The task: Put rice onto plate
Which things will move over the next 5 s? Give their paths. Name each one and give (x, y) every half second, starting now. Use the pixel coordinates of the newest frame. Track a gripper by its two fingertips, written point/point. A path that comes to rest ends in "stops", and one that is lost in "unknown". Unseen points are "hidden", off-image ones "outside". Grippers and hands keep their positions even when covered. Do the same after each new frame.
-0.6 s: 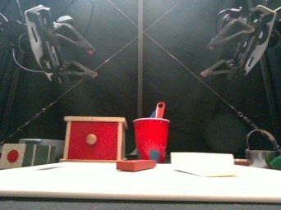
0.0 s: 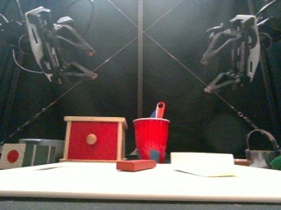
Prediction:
white rice block: (203, 164) (203, 164) (203, 164) (204, 164) (205, 164) (215, 160) (228, 156) (235, 155) (234, 158) stops
left gripper: (93, 53)/(96, 76) (92, 59)/(94, 81) (91, 64)/(93, 85) (88, 67)/(90, 88) (84, 68)/(86, 89) (84, 68)/(85, 89) (84, 68)/(86, 89) (85, 68)/(86, 89) (85, 65)/(87, 86) (91, 56)/(94, 77) (101, 52)/(103, 74)
right gripper: (203, 63)/(206, 91) (190, 86)/(208, 111) (177, 108)/(209, 131) (175, 133)/(210, 147) (181, 158)/(209, 160) (197, 160)/(220, 159) (216, 155)/(233, 155) (224, 150)/(240, 151) (212, 129)/(232, 136) (208, 83)/(214, 101) (212, 52)/(205, 78)

